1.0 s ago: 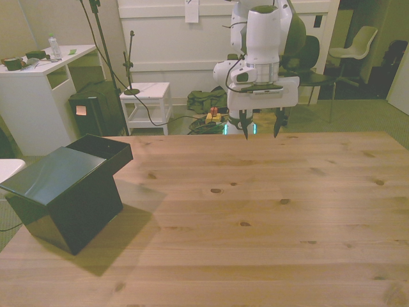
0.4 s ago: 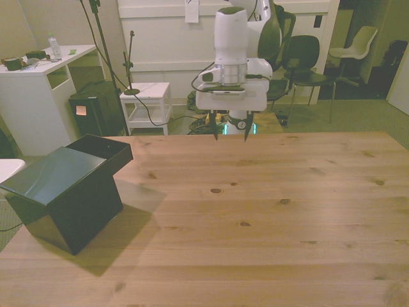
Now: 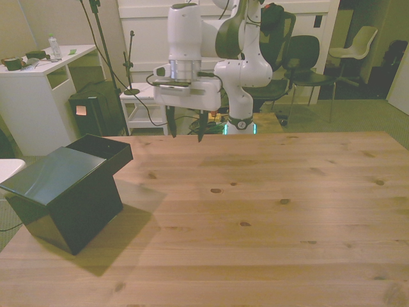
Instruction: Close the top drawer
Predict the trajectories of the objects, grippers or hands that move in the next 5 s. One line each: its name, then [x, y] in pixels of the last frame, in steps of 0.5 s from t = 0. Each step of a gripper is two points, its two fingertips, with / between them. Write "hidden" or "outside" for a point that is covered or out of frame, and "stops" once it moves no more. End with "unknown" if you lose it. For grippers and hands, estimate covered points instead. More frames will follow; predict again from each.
black top drawer: [89, 159] [89, 159] [89, 159] [89, 159] [89, 159] [89, 159] [81, 164] [67, 173] [59, 179] stops
gripper: [175, 135]/[198, 139] [139, 137]/[159, 144] [127, 142]/[146, 149] [127, 145]/[141, 149] [130, 146]/[135, 148] [121, 144]/[121, 144] [108, 144]/[108, 144] [97, 150]/[97, 150] [90, 154]/[90, 154] [88, 155]/[88, 155] [114, 156]/[114, 156]

